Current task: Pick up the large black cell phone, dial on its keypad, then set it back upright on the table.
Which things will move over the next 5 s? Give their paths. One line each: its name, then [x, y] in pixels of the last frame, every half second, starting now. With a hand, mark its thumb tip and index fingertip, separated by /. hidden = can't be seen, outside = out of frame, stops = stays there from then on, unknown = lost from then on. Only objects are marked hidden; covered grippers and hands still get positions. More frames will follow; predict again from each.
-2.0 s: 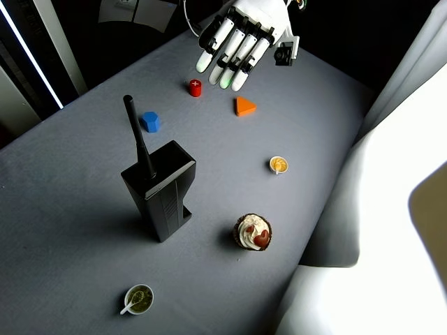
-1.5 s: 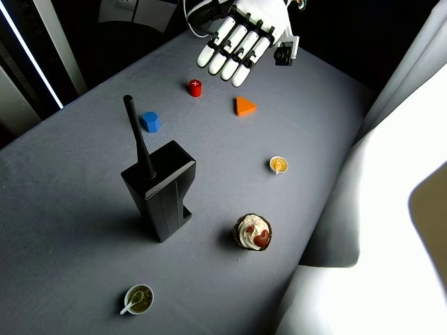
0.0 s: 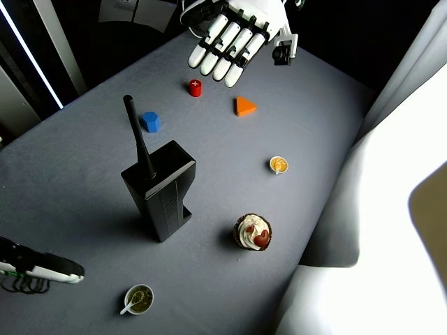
large black cell phone: [160, 187] [160, 187] [160, 187] [160, 187] [160, 187] [160, 187] [160, 187] [158, 182] [156, 177] [154, 171] [114, 162]
left robot hand: [1, 142]/[83, 271] [56, 160]/[117, 276] [91, 160]/[153, 269] [115, 158]/[180, 265] [124, 151]/[192, 253] [129, 146]/[196, 232] [144, 153]/[207, 225] [147, 148]/[206, 206] [146, 140]/[202, 183] [145, 132]/[198, 160] [97, 119]/[172, 145]
right robot hand: [182, 21]/[191, 67] [182, 18]/[191, 62] [181, 16]/[189, 59] [181, 15]/[188, 58] [181, 15]/[188, 58] [182, 16]/[189, 58] [182, 16]/[189, 59] [183, 16]/[191, 60] [185, 17]/[194, 62] [186, 17]/[197, 63] [204, 60]/[190, 83]

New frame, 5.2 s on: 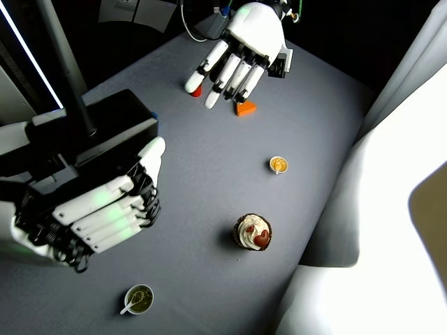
large black cell phone: [98, 158] [100, 155] [105, 151] [120, 160] [129, 159] [130, 162] [132, 159] [131, 160] [132, 161] [137, 165] [147, 173]
left robot hand: [78, 114]/[161, 140] [80, 110]/[161, 135] [87, 107]/[163, 131] [102, 118]/[173, 143] [113, 117]/[180, 142] [115, 120]/[182, 145] [117, 118]/[182, 142] [117, 118]/[182, 142] [119, 119]/[183, 143] [124, 123]/[186, 148] [133, 133]/[191, 157]
right robot hand: [212, 77]/[188, 91] [214, 92]/[180, 114] [211, 107]/[174, 138] [198, 119]/[162, 148] [198, 135]/[168, 162] [201, 127]/[170, 157] [212, 113]/[178, 147] [201, 127]/[169, 157] [200, 120]/[166, 151] [198, 102]/[165, 134] [187, 64]/[178, 108]

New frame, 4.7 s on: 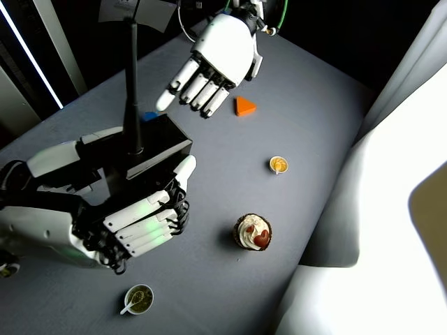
large black cell phone: [147, 172] [147, 173] [148, 174] [144, 170] [142, 168] [138, 174] [139, 175] [136, 176] [134, 177] [132, 177] [128, 177]
left robot hand: [133, 131]/[193, 157] [133, 134]/[190, 157] [135, 138]/[189, 159] [129, 136]/[184, 150] [126, 135]/[182, 147] [125, 141]/[178, 156] [127, 142]/[178, 157] [124, 144]/[174, 158] [123, 144]/[172, 159] [120, 144]/[171, 160] [104, 152]/[163, 167]
right robot hand: [186, 85]/[159, 110] [188, 43]/[197, 106] [188, 24]/[210, 110] [191, 25]/[215, 114] [190, 26]/[213, 113] [190, 31]/[211, 115] [187, 33]/[208, 115] [185, 32]/[206, 115] [184, 33]/[204, 115] stops

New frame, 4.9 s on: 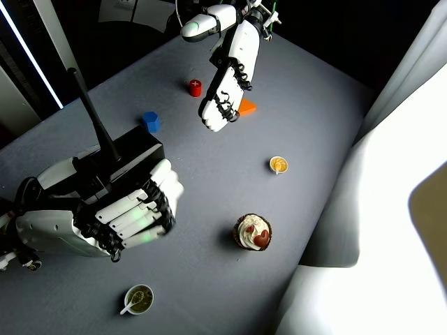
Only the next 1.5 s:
left robot hand: [115, 144]/[168, 161] [80, 169]/[152, 181] [45, 193]/[136, 202] [24, 207]/[126, 215]

